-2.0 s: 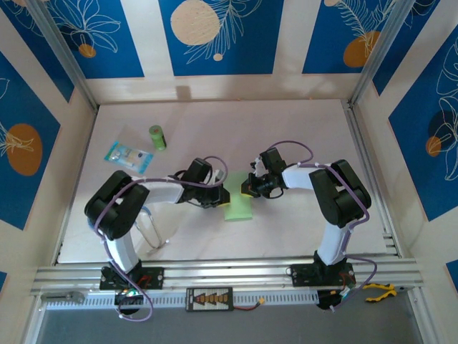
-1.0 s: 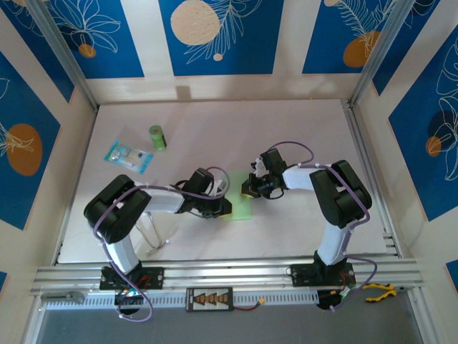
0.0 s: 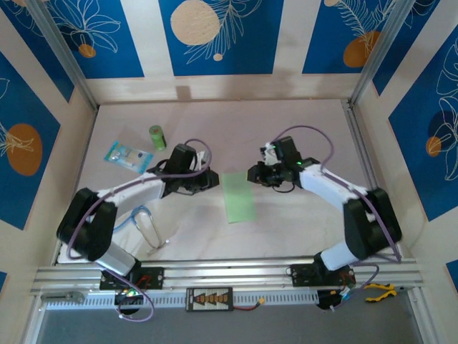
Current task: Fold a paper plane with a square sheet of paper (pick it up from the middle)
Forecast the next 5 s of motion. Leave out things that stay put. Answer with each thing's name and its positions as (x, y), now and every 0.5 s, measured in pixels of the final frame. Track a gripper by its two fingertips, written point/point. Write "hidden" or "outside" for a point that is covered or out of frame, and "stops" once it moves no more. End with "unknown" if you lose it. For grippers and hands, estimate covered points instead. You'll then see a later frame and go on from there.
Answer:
robot's left gripper: (218, 184)/(220, 183) (228, 175)/(230, 174) stops
robot's right gripper: (248, 179)/(251, 180) (254, 200)/(261, 204) (254, 204)/(261, 209) (251, 209)/(259, 214) (250, 210)/(257, 215) (248, 211)/(255, 216) (251, 214)/(259, 219) (251, 214)/(257, 219) (247, 206)/(252, 211) (249, 211)/(256, 216) (248, 213)/(256, 217)

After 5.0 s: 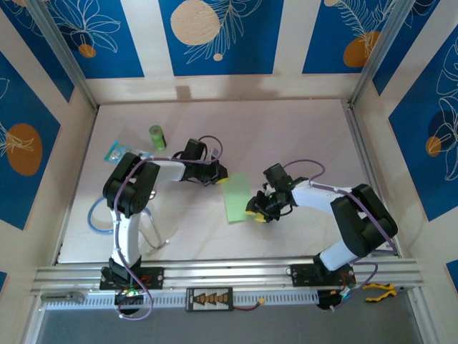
robot's left gripper: (227, 178)/(228, 177) (227, 178)/(228, 177) (227, 178)/(229, 177) (227, 188)/(229, 187) (226, 193)/(228, 192) (226, 193)/(227, 192) (226, 193)/(227, 192) (227, 183)/(228, 182) (226, 178)/(227, 178) stops
robot's right gripper: (248, 213)/(256, 217) (242, 206)/(249, 210) (249, 205)/(257, 210) (249, 207)/(256, 211) (249, 207)/(256, 212) (248, 209)/(255, 213) (245, 205)/(251, 209) (250, 212)/(257, 216) (249, 213)/(256, 218) (248, 212)/(256, 218) (245, 209)/(251, 214)

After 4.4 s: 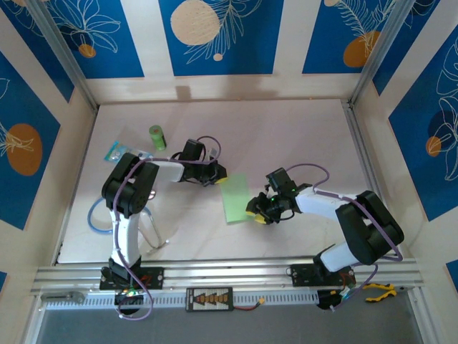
robot's left gripper: (226, 178)/(227, 177) (226, 178)/(227, 177) (226, 178)/(227, 177) (226, 178)/(227, 178) (226, 178)/(228, 177) (225, 170)/(231, 167) (218, 170)/(223, 168) (218, 184)/(224, 186) (228, 206)/(234, 217) (232, 208)/(238, 220) (235, 204)/(239, 211)
robot's right gripper: (248, 213)/(256, 218) (245, 210)/(251, 215) (241, 200)/(248, 205) (238, 195)/(245, 199) (241, 195)/(245, 198) (243, 199)/(244, 199) (239, 201)/(240, 201) stops

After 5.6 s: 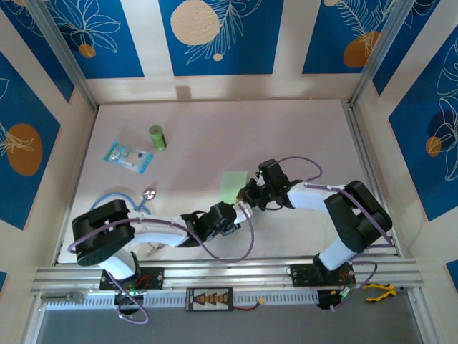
light green sheet of paper: (232, 196) (234, 196) (237, 196) (240, 196) (241, 197) (243, 197) (244, 197) (244, 196) (243, 192) stops
robot's left gripper: (236, 209)/(236, 209) (238, 199)/(238, 200) (244, 205)/(244, 205) (245, 203)/(245, 203) (243, 201)/(243, 201) stops
robot's right gripper: (238, 198)/(239, 199) (255, 191)/(260, 196) (260, 201)/(262, 203) (251, 216)/(252, 217) (253, 212)/(254, 213) (257, 211)/(257, 211) (257, 211)/(257, 211) (256, 211)/(257, 211) (247, 205)/(247, 205) stops

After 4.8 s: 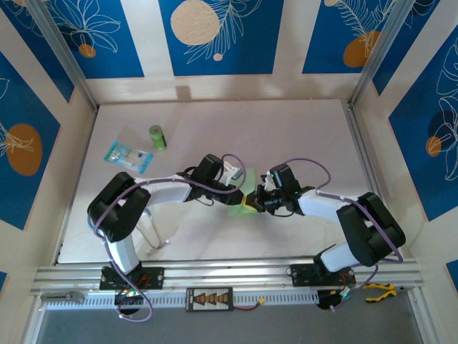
robot's right gripper: (245, 203)/(245, 203) (247, 204)/(247, 204) (250, 210)/(250, 210) (246, 208)/(247, 208) (252, 211)/(252, 211) (253, 212)/(253, 212) (253, 212)/(254, 212) (253, 212)/(254, 212) (254, 212)/(254, 212) (254, 212)/(254, 212) (257, 204)/(259, 205)

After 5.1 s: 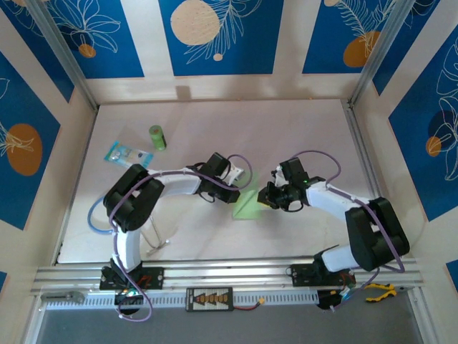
robot's right gripper: (258, 201)/(260, 202) (255, 202)/(256, 203) (241, 204)/(241, 204) (243, 206)/(243, 206) (244, 201)/(244, 201) (248, 199)/(248, 199) (251, 195)/(252, 196) (259, 191)/(259, 191) (249, 191)/(249, 191) (248, 198)/(248, 198) (249, 198)/(249, 198)

